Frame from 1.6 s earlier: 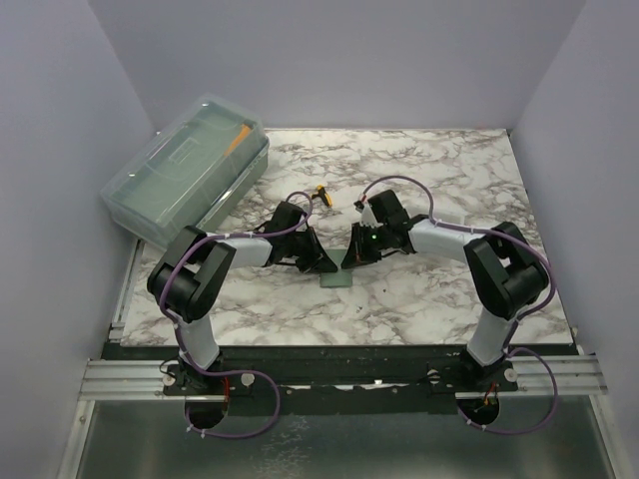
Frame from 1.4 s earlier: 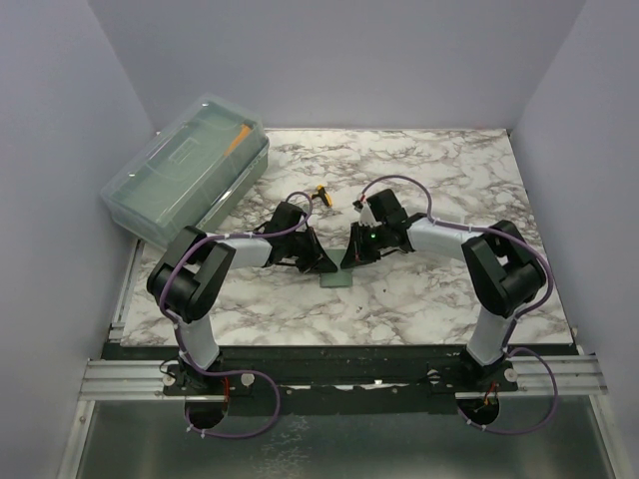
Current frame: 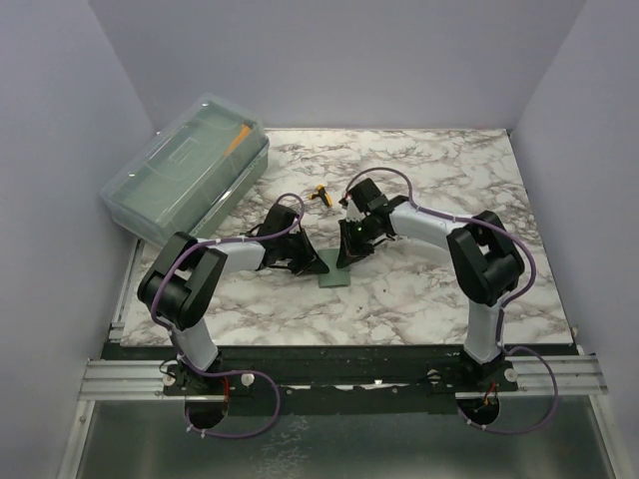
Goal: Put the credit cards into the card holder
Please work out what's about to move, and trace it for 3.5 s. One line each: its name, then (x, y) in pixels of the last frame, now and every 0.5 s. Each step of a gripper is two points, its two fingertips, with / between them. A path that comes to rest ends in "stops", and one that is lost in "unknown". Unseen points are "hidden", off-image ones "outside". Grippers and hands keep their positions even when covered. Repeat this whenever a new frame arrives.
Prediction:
green card holder: (334, 268) (334, 268) (334, 268) (334, 268) (305, 281) (270, 297) (263, 302) (263, 302)
robot's left gripper: (328, 269)/(328, 269) (328, 269)/(328, 269) (327, 269)/(327, 269) (303, 254)/(312, 250) (290, 248)/(302, 242) (238, 213)/(255, 204) (198, 198)/(226, 182) (177, 140)/(214, 132)
robot's right gripper: (339, 267)/(339, 267) (339, 270)/(339, 270) (332, 265)/(339, 265) (330, 269)/(354, 267) (304, 263)/(320, 257) (254, 288)/(266, 283) (270, 238)/(301, 226) (393, 147)/(437, 127)

